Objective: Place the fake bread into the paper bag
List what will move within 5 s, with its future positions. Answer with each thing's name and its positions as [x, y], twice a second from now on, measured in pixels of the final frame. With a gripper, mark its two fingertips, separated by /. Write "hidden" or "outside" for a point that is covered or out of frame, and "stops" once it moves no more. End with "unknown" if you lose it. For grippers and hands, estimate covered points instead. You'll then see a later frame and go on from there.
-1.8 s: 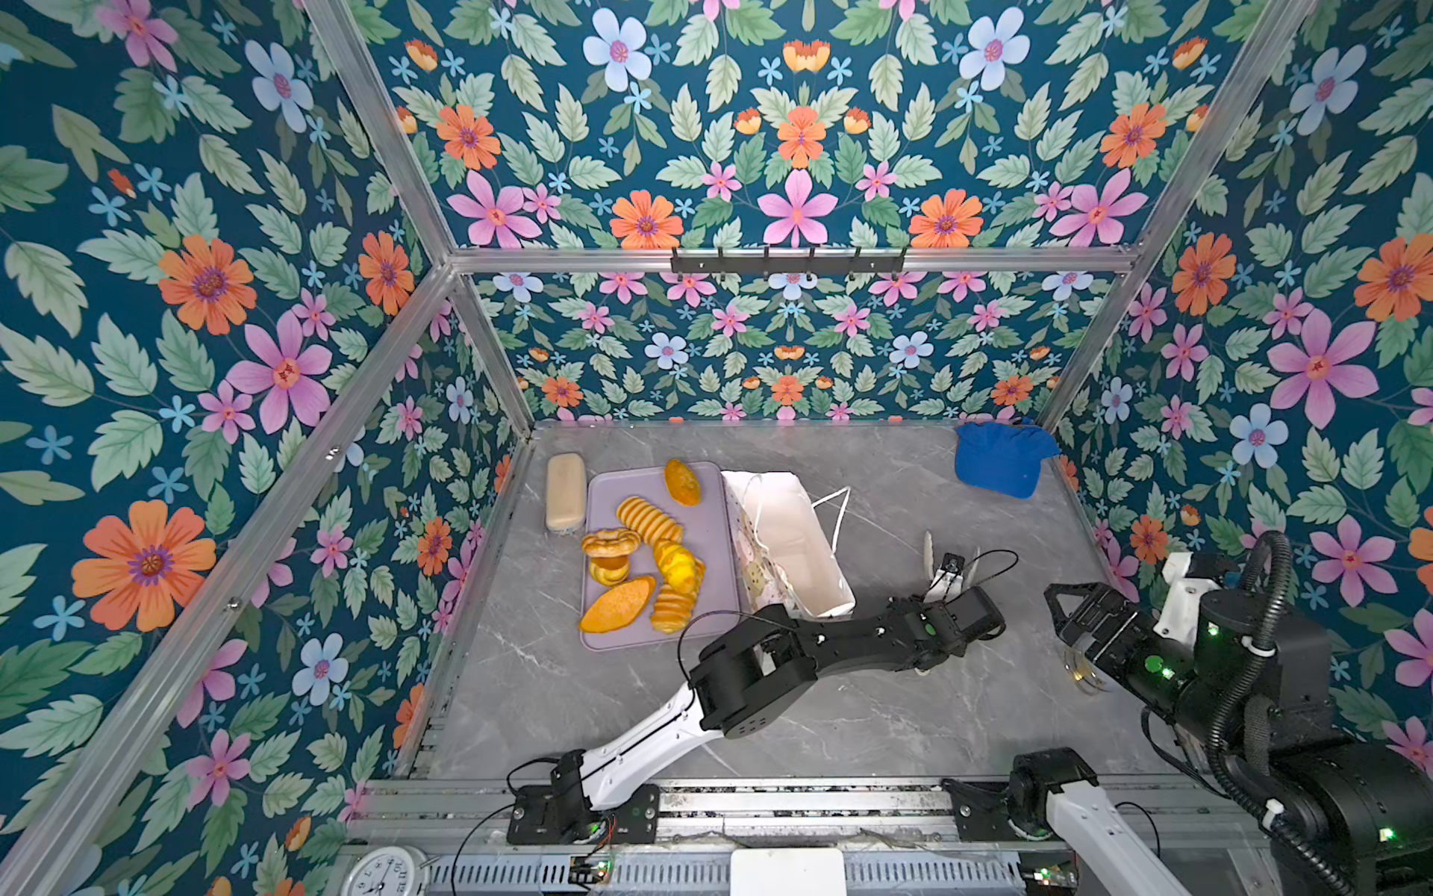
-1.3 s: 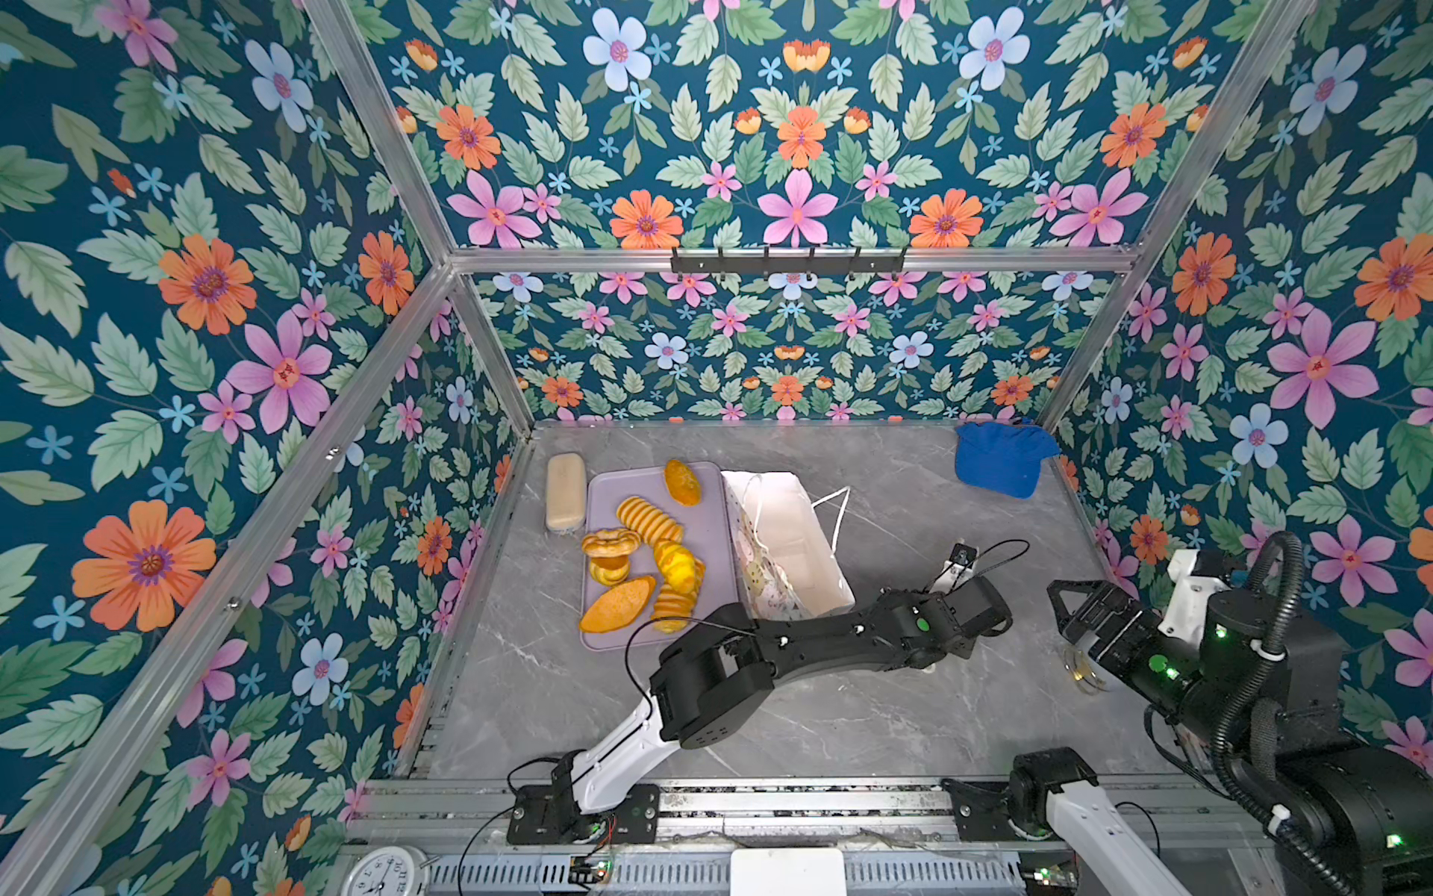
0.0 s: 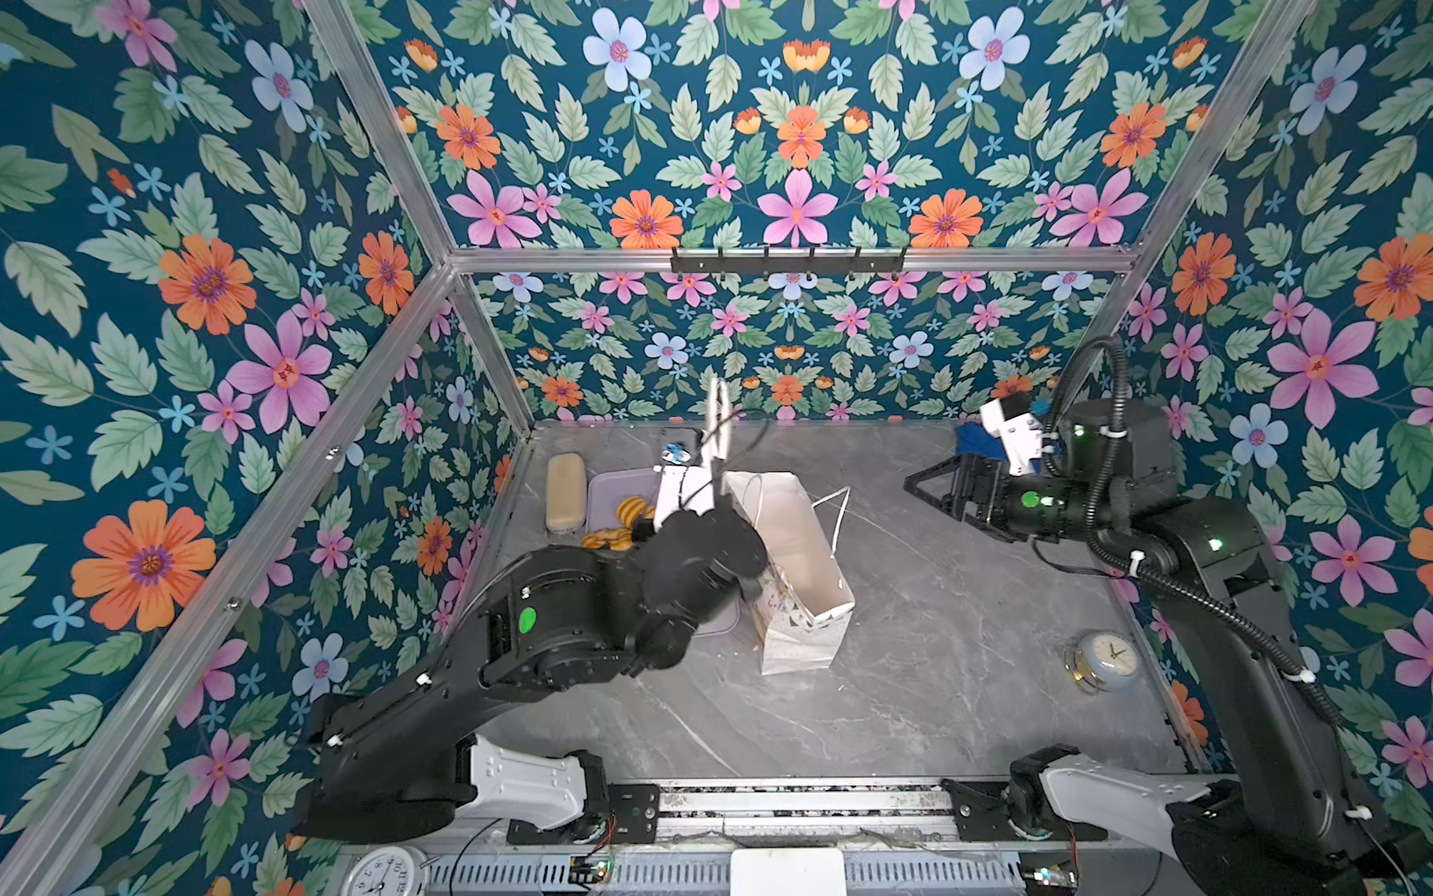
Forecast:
white paper bag: [788, 571] [788, 571] [790, 571] [806, 580] [841, 590] [857, 584] [867, 576] stops
white-tipped tongs: [716, 464] [636, 491] [641, 526] [648, 544] [657, 548] [660, 550] [663, 551] [663, 551] [665, 551] [671, 557] [668, 583]
robot's left gripper: [712, 499]/[731, 500] [630, 502]/[646, 500] [640, 526]/[654, 524] [648, 551]/[662, 549] [657, 556]/[672, 554] [664, 563]/[680, 561] [665, 564]/[681, 561] [665, 559]/[681, 557] [664, 561]/[685, 557] [664, 572]/[694, 568] [654, 603]/[684, 599]
robot's right gripper: [907, 483]/[941, 500] [830, 549]/[871, 549] [808, 544]/[840, 541] [842, 526]/[843, 526] [883, 545]/[884, 545] [869, 537]/[911, 537] [873, 534]/[903, 528] [907, 533]/[908, 533] [882, 529]/[919, 541] [888, 533]/[936, 547] [893, 537]/[942, 551]

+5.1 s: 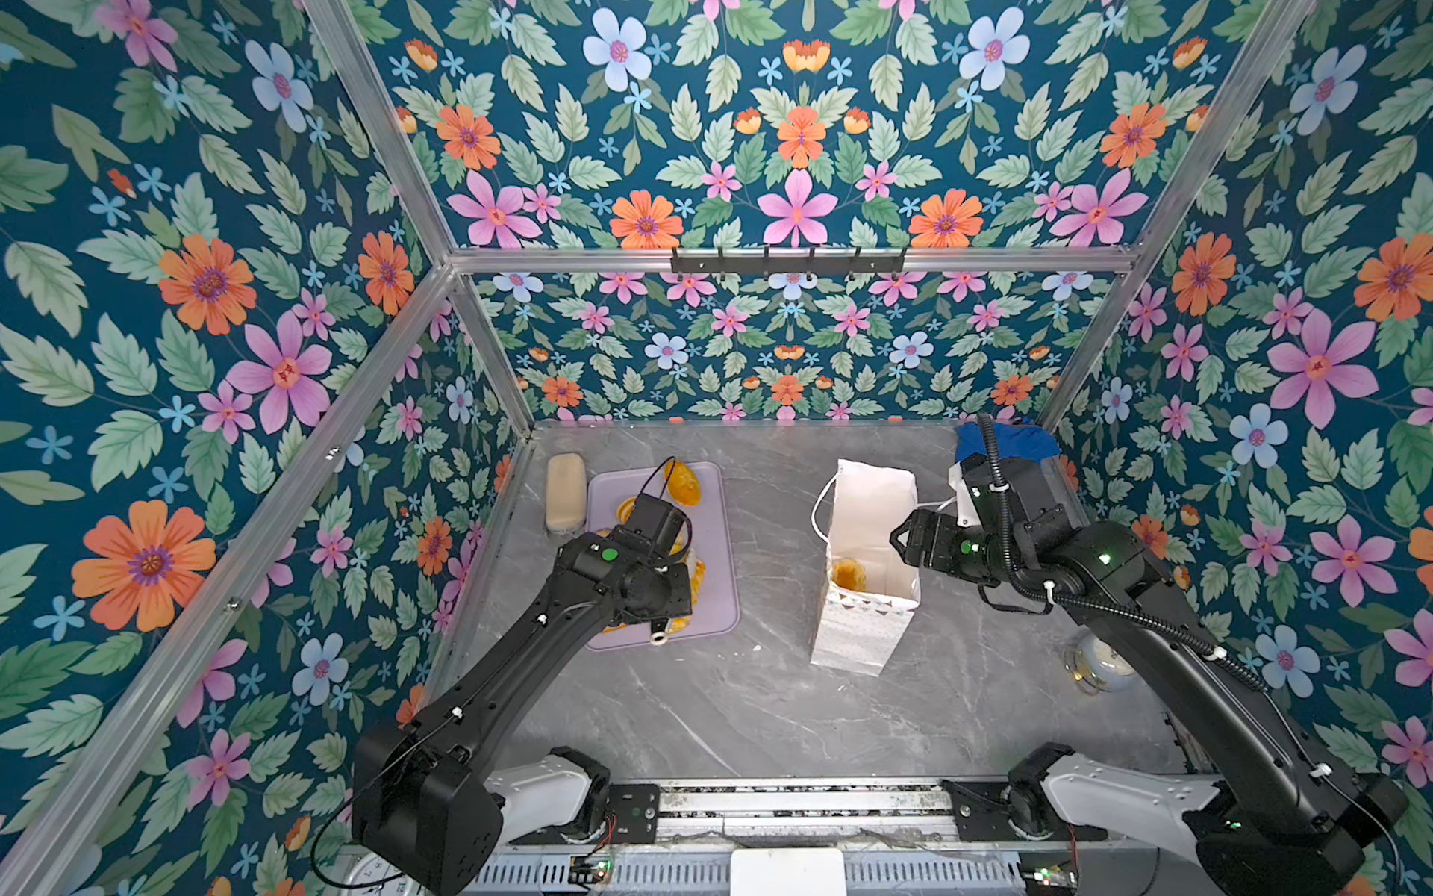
white-tipped tongs: [667, 587] [674, 591] [672, 576] [669, 556] [667, 506] [740, 502] [808, 537] [825, 561] [839, 573] [829, 561] [789, 522]
yellow twisted bread: [676, 564] [676, 564] [677, 545] [680, 519] [692, 443] [784, 430] [864, 473] [875, 506] [882, 555] hidden hidden
robot's left gripper: [655, 605]/[685, 601] [665, 612]/[695, 607] [669, 609]/[684, 607] [669, 569]/[682, 568] [675, 516]/[689, 517] [744, 506]/[759, 513] [810, 553]/[824, 563] [819, 575]/[832, 585] [818, 577]/[844, 596] [818, 572]/[843, 590] [781, 520]/[807, 535]
robot's right gripper: [894, 537]/[943, 551] [894, 536]/[944, 550] [894, 540]/[944, 553] [891, 546]/[937, 558] [892, 544]/[935, 554] [896, 550]/[941, 560] [907, 554]/[949, 564] [922, 571]/[959, 579] stops

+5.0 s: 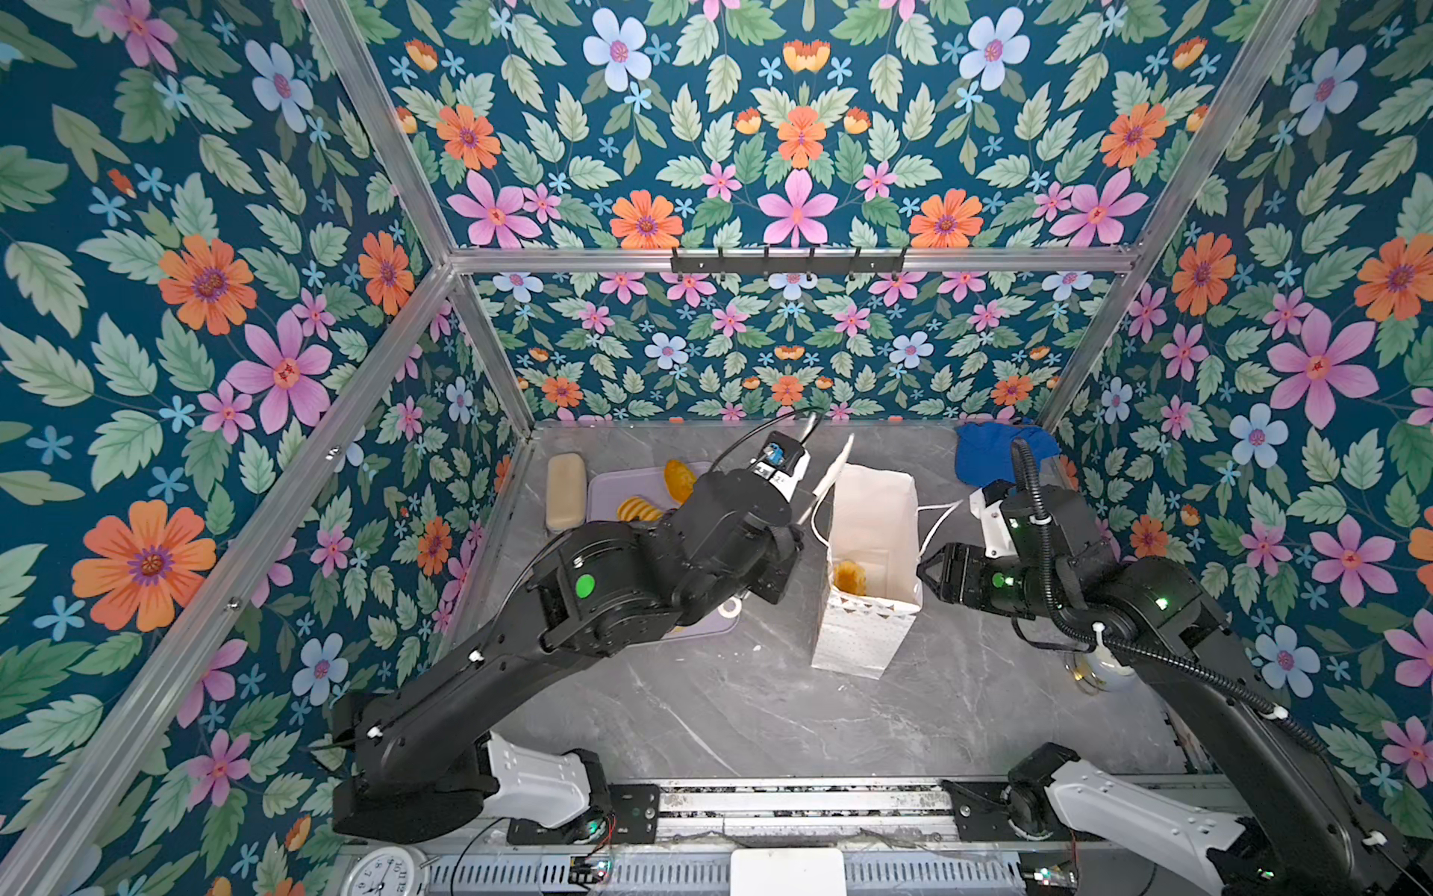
white-tipped tongs: [786, 520] [681, 518] [656, 531] [675, 505] [679, 500] [681, 500] [677, 494] [685, 483] [699, 468] [767, 504] [828, 544]
oval orange bread roll: [683, 482] [683, 482] [683, 482] [683, 482] [683, 482] [683, 482] [680, 472] [695, 442] [721, 403] [811, 437] [884, 484]
robot's left gripper: [774, 516]/[802, 531] [651, 509]/[680, 512] [652, 556]/[673, 554] [672, 519]/[698, 515] [668, 516]/[695, 511] [671, 522]/[696, 517] [677, 513]/[689, 510] [672, 501]/[685, 499] [703, 479]/[717, 481] [768, 490]/[783, 498] [824, 556]/[838, 567]

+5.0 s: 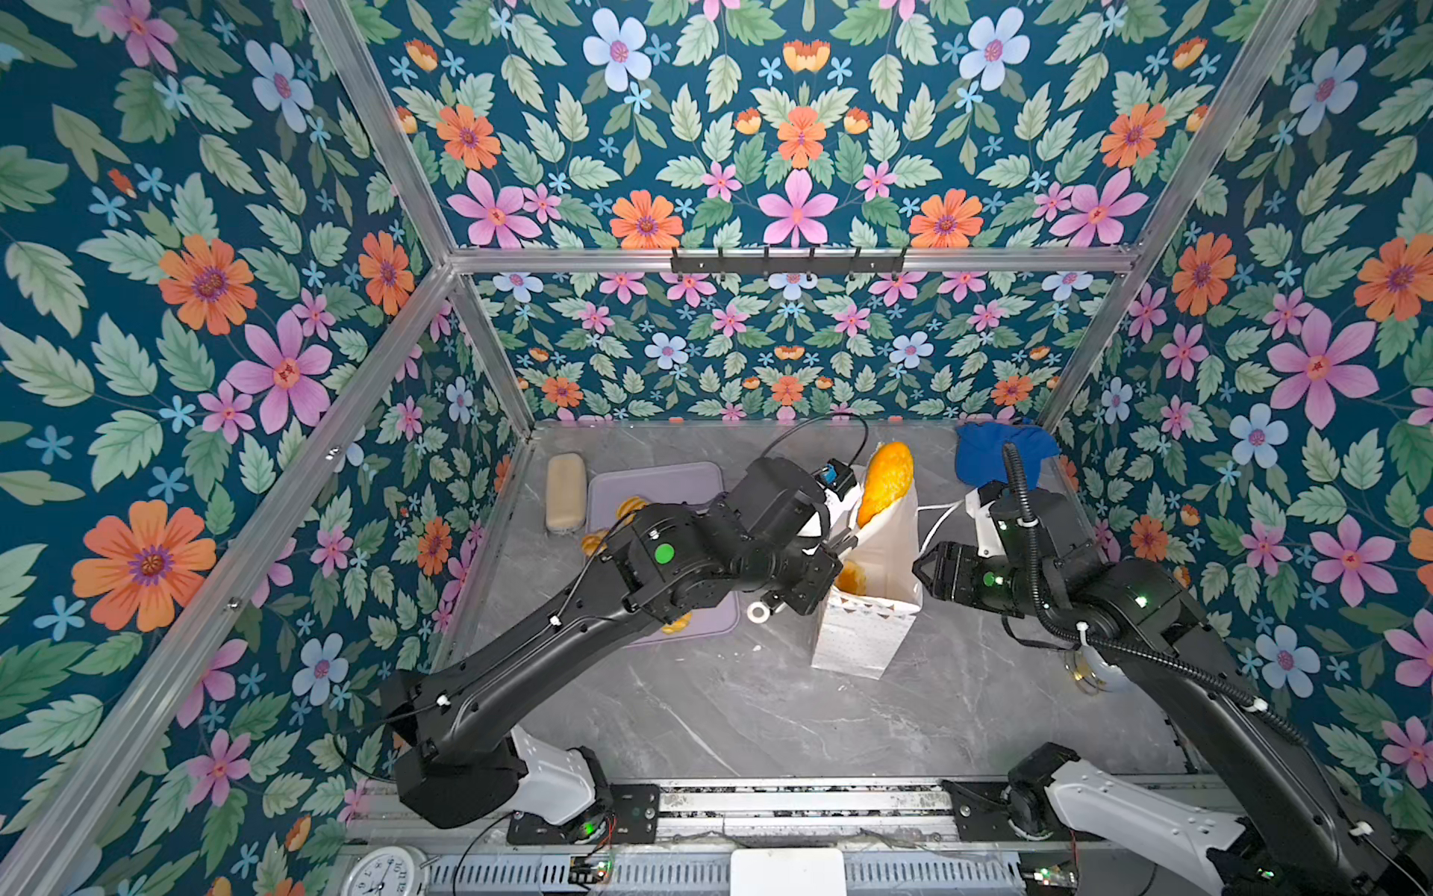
white-tipped tongs: [828, 544] [826, 562] [833, 569] [820, 535] [713, 509] [638, 511] [658, 533] [665, 571] [668, 586] [669, 583] [669, 552]
oval orange bread roll: [884, 484] [875, 513] [878, 580] stops
ridged striped bread: [676, 594] hidden hidden [676, 594] [676, 594] [676, 594] [676, 594] [676, 594] [676, 594] [678, 575] [684, 530]
robot's left gripper: [824, 556]/[838, 567] [821, 578]/[835, 590] [818, 569]/[845, 590] [822, 536]/[846, 554] [678, 452]/[711, 457] [630, 537]/[656, 534] [653, 559]/[677, 555] [654, 596]/[685, 595] [665, 604]/[690, 604] [670, 599]/[683, 600] [671, 566]/[685, 566]

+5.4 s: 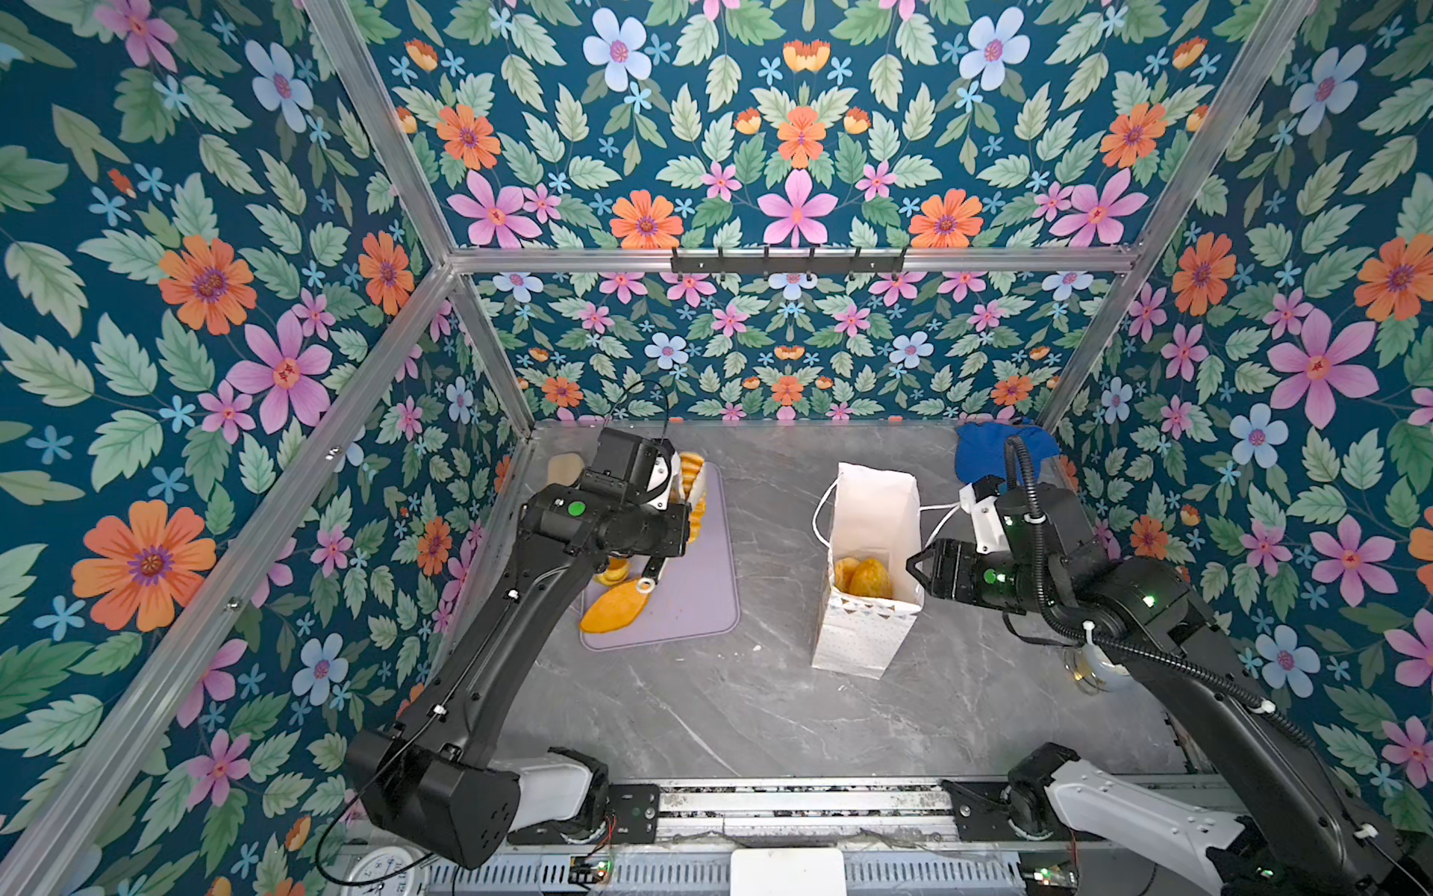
white-tipped tongs: [669, 529] [682, 484] [728, 473] [791, 483] [825, 506] [839, 533] [851, 551] [837, 535] [795, 502] [712, 482] [677, 529]
ridged striped bread: [687, 497] [704, 438] [759, 421] [833, 432] [867, 461] [877, 493] [883, 542] [872, 557] stops
robot's left gripper: [674, 531]/[687, 533] [685, 484]/[699, 487] [734, 475]/[748, 481] [790, 477]/[802, 484] [855, 517]/[867, 526] [853, 539]/[866, 547] [843, 553]/[866, 566] [843, 544]/[868, 558] [795, 504]/[819, 517] [664, 480]/[689, 481] [655, 553]/[677, 551]

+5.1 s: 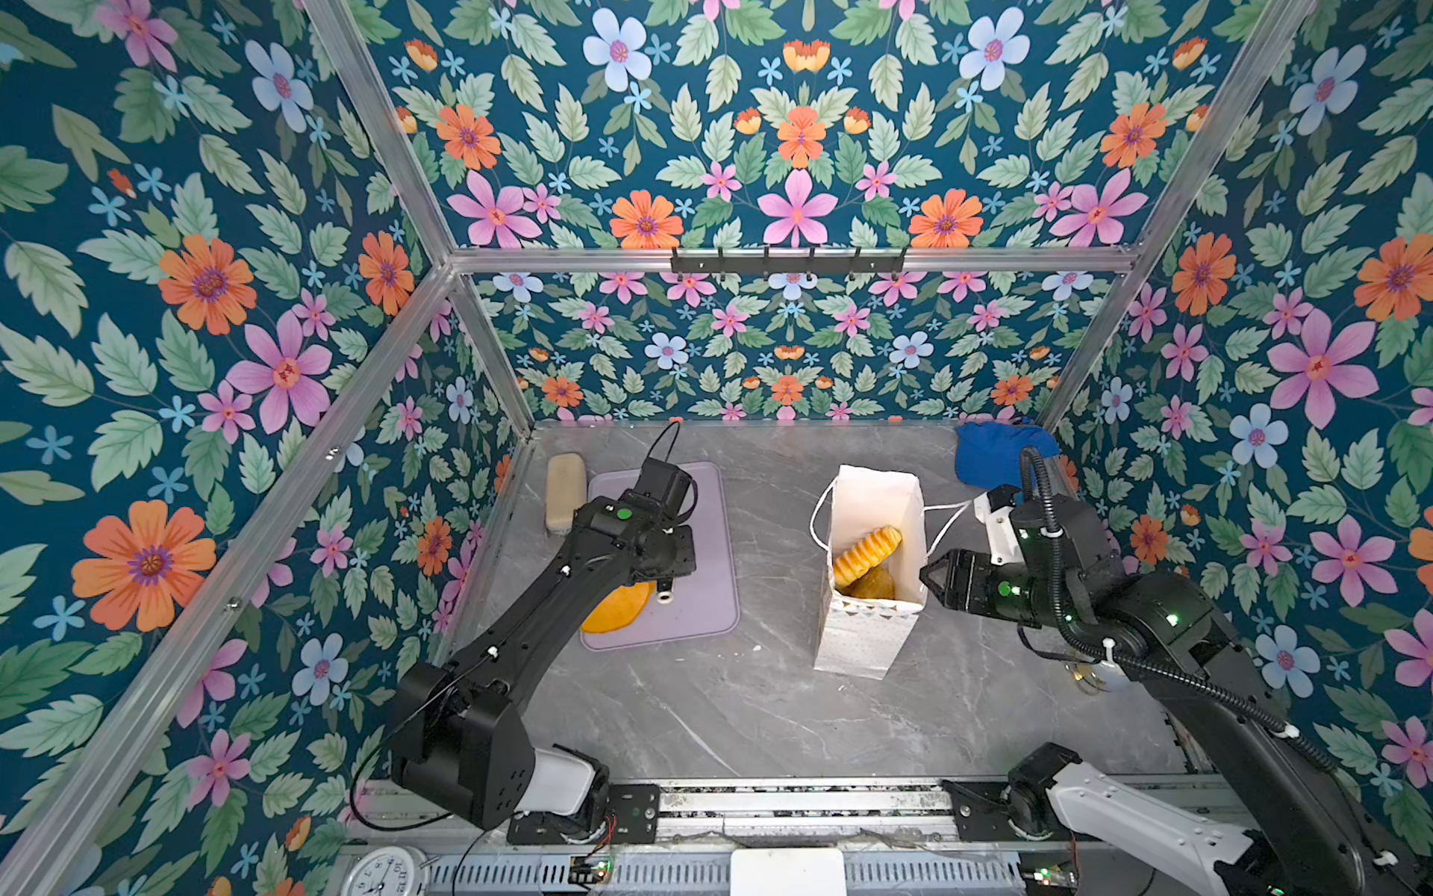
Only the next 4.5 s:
white-tipped tongs: [667, 542] [667, 549] [664, 550] [661, 548] [662, 538] [659, 534] [675, 514] [696, 496] [721, 491] [737, 491]
ridged striped bread: hidden hidden hidden [654, 522] [656, 513] [652, 500] [672, 458] [700, 417] [737, 396] [764, 388]
robot's left gripper: [660, 564]/[682, 561] [663, 576]/[687, 572] [661, 584]/[686, 578] [661, 579]/[683, 572] [670, 563]/[681, 559] [668, 561]/[679, 557] [673, 542]/[686, 540] [706, 519]/[719, 521] [715, 506]/[729, 511] [763, 506]/[777, 514]

